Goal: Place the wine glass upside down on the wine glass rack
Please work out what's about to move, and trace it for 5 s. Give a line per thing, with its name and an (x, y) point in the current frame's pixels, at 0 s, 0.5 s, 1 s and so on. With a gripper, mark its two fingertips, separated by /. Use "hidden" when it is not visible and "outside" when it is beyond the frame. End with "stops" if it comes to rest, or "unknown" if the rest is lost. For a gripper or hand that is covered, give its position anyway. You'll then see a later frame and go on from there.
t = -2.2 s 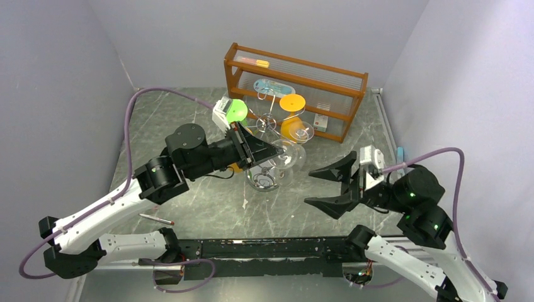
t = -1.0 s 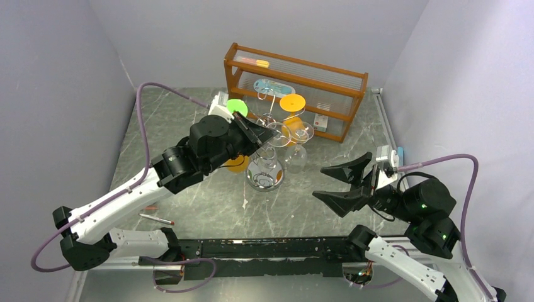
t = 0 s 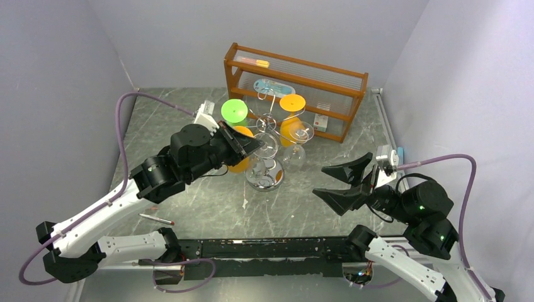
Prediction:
clear wine glass: (259, 161) (259, 161) (260, 163) (266, 167) stops
robot's left gripper: (261, 142)/(262, 142) (270, 143)/(271, 143) (265, 144)/(265, 143) (276, 152)/(276, 152) (281, 145)/(282, 145) (273, 145)/(277, 145) (266, 140)/(278, 141) (232, 105)/(257, 107) (176, 83)/(201, 75) (196, 120)/(215, 113) (213, 132)/(227, 128)
robot's right gripper: (314, 189)/(322, 169) (313, 188)/(320, 169) (311, 188)/(319, 169) (310, 186)/(319, 168) (311, 185)/(320, 167) (312, 186)/(321, 168) (312, 186)/(320, 168) (312, 184)/(321, 167) (309, 182)/(318, 165) (312, 168)/(325, 160) (314, 168)/(327, 165)

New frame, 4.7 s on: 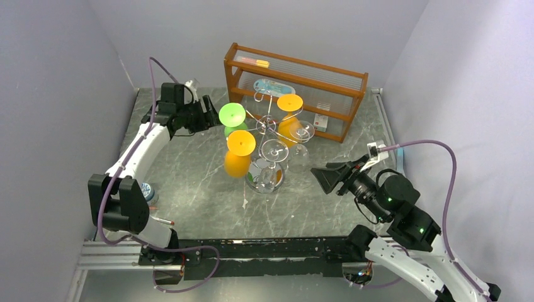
clear wine glass: hidden hidden hidden hidden (183, 97) (187, 72) (233, 79) (255, 84) (273, 98) (284, 106) (288, 110)
robot's left gripper: (210, 128)/(224, 123) (214, 133)/(225, 130) (210, 135)/(210, 135) (189, 124)/(190, 124) (153, 95)/(154, 95) (157, 78)/(157, 78) (201, 86)/(201, 85) (230, 90)/(230, 90) (252, 108)/(251, 107) (262, 119)/(262, 119) (262, 123)/(260, 120)
robot's right gripper: (313, 168)/(327, 163) (313, 169)/(326, 165) (313, 170)/(326, 166) (316, 169)/(329, 165) (321, 152)/(332, 151) (314, 141)/(321, 139) (300, 127)/(304, 121) (281, 111)/(284, 106) (299, 105)/(297, 99) (294, 101)/(293, 97) (296, 95)/(296, 95)

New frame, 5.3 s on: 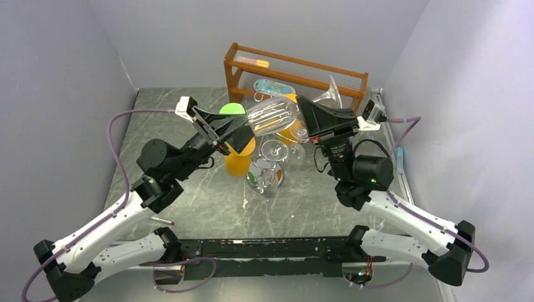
clear wine glass: (290, 112) (291, 132) (277, 178) (277, 193) (271, 194) (268, 191) (256, 186) (244, 181) (201, 164) (194, 128) (226, 102)
robot's left gripper: (258, 126)/(250, 116) (206, 118)/(210, 123) (234, 140)/(237, 148) (255, 163)/(255, 166) (258, 169)/(259, 171) (261, 176)/(262, 176) (260, 181)/(260, 181) (240, 175)/(241, 175) (197, 156)/(198, 156) (184, 113)/(185, 113) (222, 86)/(223, 85)
robot's right gripper: (300, 96)/(300, 96) (296, 115)/(296, 114) (273, 173)/(273, 173) (270, 191)/(270, 191) (265, 193)/(265, 193) (260, 193)/(260, 192) (258, 197)/(258, 192) (265, 205)/(263, 181) (274, 199)/(275, 172) (287, 196)/(287, 169) (293, 202)/(289, 176)

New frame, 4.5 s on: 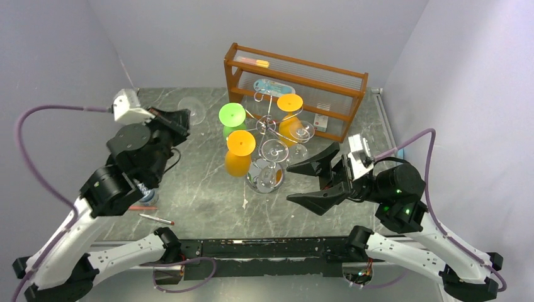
clear wine glass: (194, 124) (229, 100) (245, 97) (250, 101) (255, 106) (262, 100) (260, 100) (256, 99) (254, 101) (254, 105) (257, 105)
robot's left gripper: (187, 110)/(187, 110) (224, 84)/(224, 83) (241, 81)/(241, 80) (247, 89)/(247, 89) (253, 95)/(253, 94) (265, 88)/(265, 88) (259, 80)/(259, 80) (254, 82)/(254, 82) (254, 89)/(255, 88) (250, 91)/(255, 86) (238, 90)/(250, 82)
robot's right gripper: (288, 196)/(287, 169) (294, 202)/(289, 177) (299, 205)/(292, 180) (299, 204)/(292, 179) (299, 202)/(294, 177) (297, 200)/(292, 176) (298, 199)/(294, 176) (298, 199)/(294, 176) (297, 198)/(293, 176) (296, 198)/(293, 176) (294, 195)/(292, 174)

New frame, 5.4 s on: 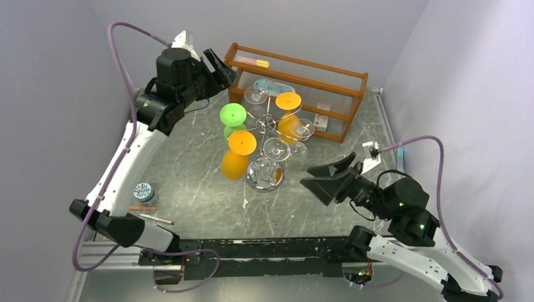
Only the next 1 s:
robot's left gripper: (219, 83)/(236, 74) (153, 111)/(182, 107) (110, 154)/(143, 148)
robot's right gripper: (302, 179)/(308, 169) (346, 166)/(365, 169) (355, 161)/(381, 166)

